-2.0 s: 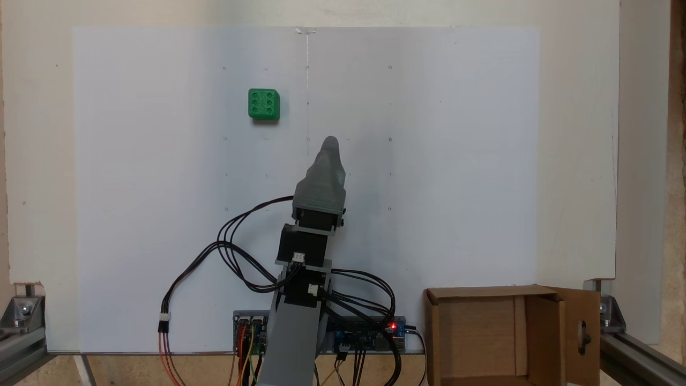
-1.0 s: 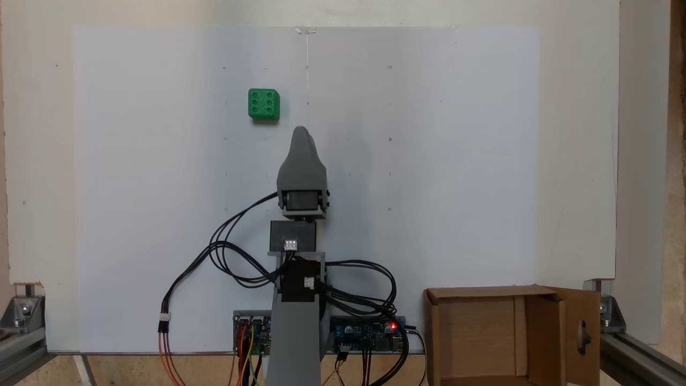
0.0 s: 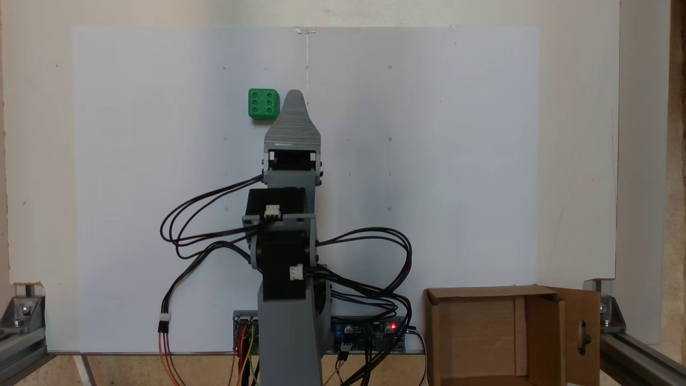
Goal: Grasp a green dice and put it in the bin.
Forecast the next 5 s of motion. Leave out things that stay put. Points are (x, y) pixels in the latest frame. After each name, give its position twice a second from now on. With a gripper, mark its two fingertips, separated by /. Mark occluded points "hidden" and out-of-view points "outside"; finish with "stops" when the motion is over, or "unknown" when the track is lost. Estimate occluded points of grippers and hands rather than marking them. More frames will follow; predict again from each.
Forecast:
gripper: (292, 81)/(290, 123) (290, 64)/(285, 113) (259, 68)/(258, 116) (255, 63)/(254, 111) (260, 67)/(257, 116) (263, 57)/(260, 105) (260, 55)/(257, 103) (262, 59)/(257, 105) (264, 60)/(259, 105) (268, 67)/(262, 111) (267, 61)/(262, 104)

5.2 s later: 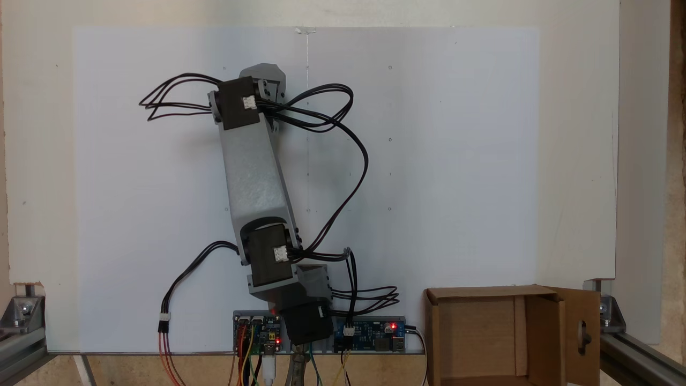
green dice: (265, 109) (265, 112) (266, 116) (266, 117) hidden hidden (480, 294) (488, 327) (493, 348) (488, 350) (488, 351)
gripper: (268, 63)/(263, 106) (268, 67)/(263, 107) (267, 74)/(264, 106) (266, 85)/(263, 106) (256, 69)/(254, 92) (343, 71)/(331, 93) (489, 196)/(467, 208) (527, 347)/(502, 347) (554, 355)/(512, 355) (642, 272)/(582, 269) (372, 36)/(362, 76)

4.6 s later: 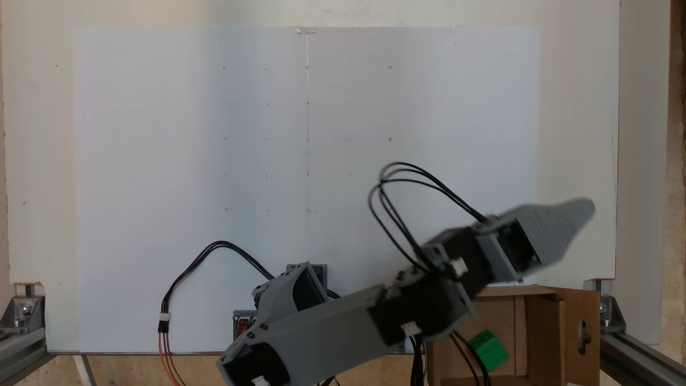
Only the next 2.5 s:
gripper: (617, 208)/(561, 215) (302, 32)/(306, 74) (286, 76)/(294, 99) (297, 99)/(302, 112) (298, 141)/(303, 138) (298, 153)/(303, 146)

